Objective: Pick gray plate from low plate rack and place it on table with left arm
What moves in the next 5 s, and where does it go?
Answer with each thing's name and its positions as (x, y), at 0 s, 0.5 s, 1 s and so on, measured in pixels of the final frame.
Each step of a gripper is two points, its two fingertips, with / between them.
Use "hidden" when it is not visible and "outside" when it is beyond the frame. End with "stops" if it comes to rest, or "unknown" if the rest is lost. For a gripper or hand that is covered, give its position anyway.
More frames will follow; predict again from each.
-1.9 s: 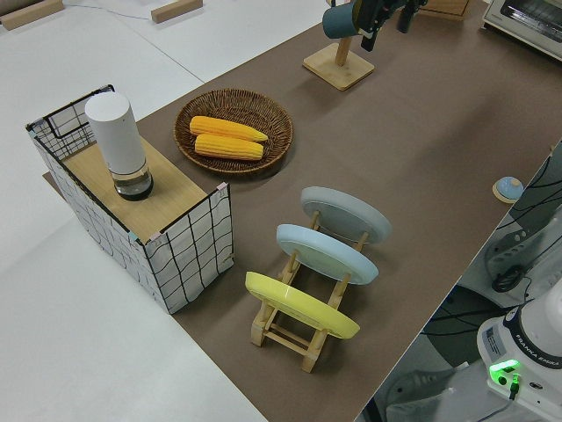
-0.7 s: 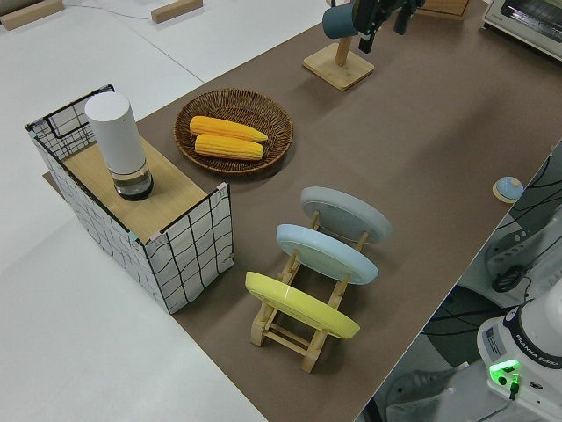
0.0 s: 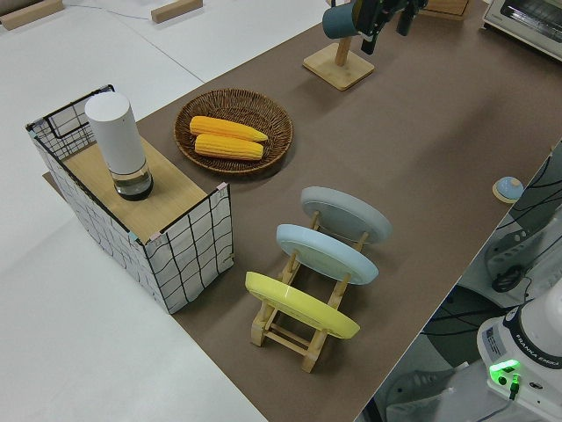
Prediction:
gray plate: (346, 215) (346, 215) (346, 215) (346, 215) (346, 215) (346, 215) (346, 215) (346, 215) (346, 215) (353, 210) (363, 202)
black robot gripper: (367, 53)/(401, 34) (360, 60)/(395, 42) (330, 82)/(370, 63) (299, 104)/(344, 85) (296, 136)/(339, 115) (300, 170)/(340, 147) (305, 195)/(340, 171) (311, 205)/(339, 183) (318, 215)/(339, 195) (329, 209)/(345, 193) (342, 197)/(353, 186)

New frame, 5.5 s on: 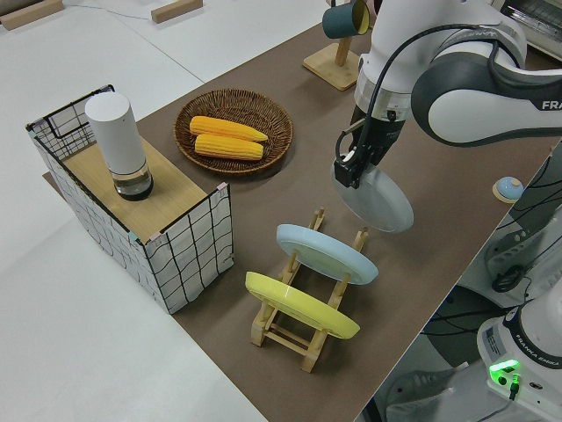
gray plate: (372, 194) (402, 160) (431, 127) (431, 133) (430, 139) (429, 145) (422, 161) (416, 174) (410, 185) (408, 191) (408, 195)
black robot gripper: (354, 186)/(360, 178) (382, 152)/(388, 144) (410, 118)/(416, 110) (406, 129)/(412, 121) (402, 140)/(408, 132) (397, 151)/(404, 143) (391, 168)/(399, 159) (386, 180)/(393, 171) (382, 189)/(389, 181) (376, 192)/(391, 176) (370, 192)/(395, 168)

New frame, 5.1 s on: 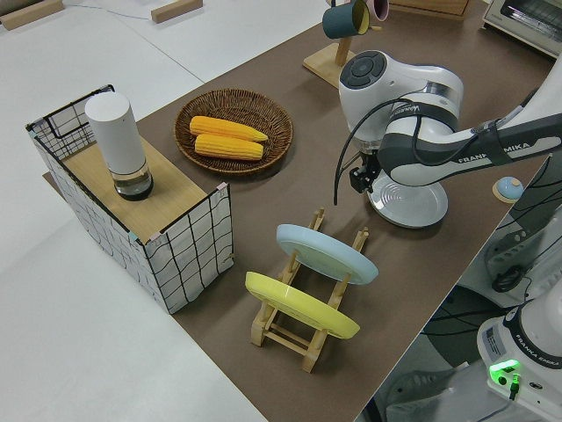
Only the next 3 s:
black robot gripper: (369, 193)/(395, 167) (355, 161)/(387, 136) (344, 131)/(382, 106) (353, 103)/(393, 82) (362, 76)/(404, 58) (365, 64)/(408, 49) (358, 78)/(400, 63)

